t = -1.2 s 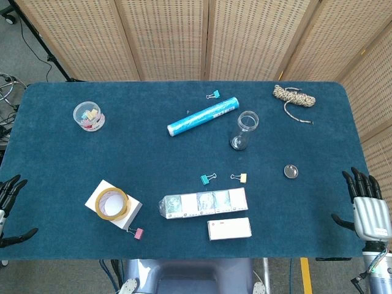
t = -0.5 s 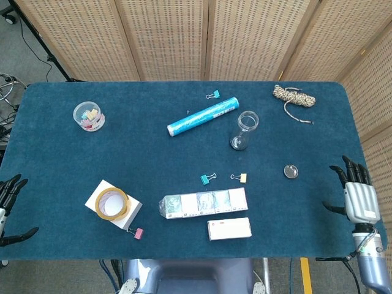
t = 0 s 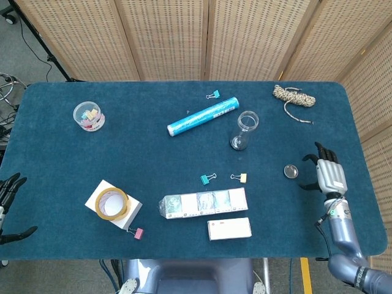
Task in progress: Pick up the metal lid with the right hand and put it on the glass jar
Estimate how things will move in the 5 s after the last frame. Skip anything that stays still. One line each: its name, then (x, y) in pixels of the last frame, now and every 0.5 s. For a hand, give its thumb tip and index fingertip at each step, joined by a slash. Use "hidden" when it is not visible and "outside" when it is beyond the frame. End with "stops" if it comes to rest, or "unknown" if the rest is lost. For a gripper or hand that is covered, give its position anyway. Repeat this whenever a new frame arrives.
round metal lid: (291, 171) (291, 171) (291, 171) (291, 171) (291, 171) (293, 171) (295, 170) (296, 168) (297, 157) (301, 132) (273, 108)
right robot hand: (299, 184)/(303, 160) (290, 174)/(296, 157) (291, 172)/(295, 158) (289, 174)/(293, 160) (289, 175)/(293, 162) (293, 174)/(295, 165) (295, 171)/(296, 167) (295, 170)/(296, 165) (299, 159)/(298, 154) (303, 132)/(302, 128) (276, 108)/(274, 104)

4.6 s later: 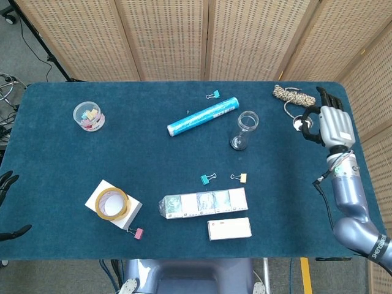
round metal lid: (303, 124) (263, 103) (241, 112) (253, 115) (258, 116) (257, 116) (254, 116) (252, 118) (250, 119) stops
left robot hand: (31, 225)/(18, 176) (34, 227)/(24, 176) (36, 226)/(26, 176) (36, 226)/(27, 176) (36, 226)/(27, 176) (36, 226)/(27, 176) stops
right robot hand: (304, 123)/(303, 120) (266, 102)/(264, 99) (243, 111)/(241, 108) (254, 114)/(252, 110) (259, 116)/(258, 112) (258, 116)/(256, 113) (255, 115)/(253, 112) (253, 116)/(251, 113) (251, 118)/(250, 115) (253, 117)/(247, 109) (262, 116)/(255, 107)

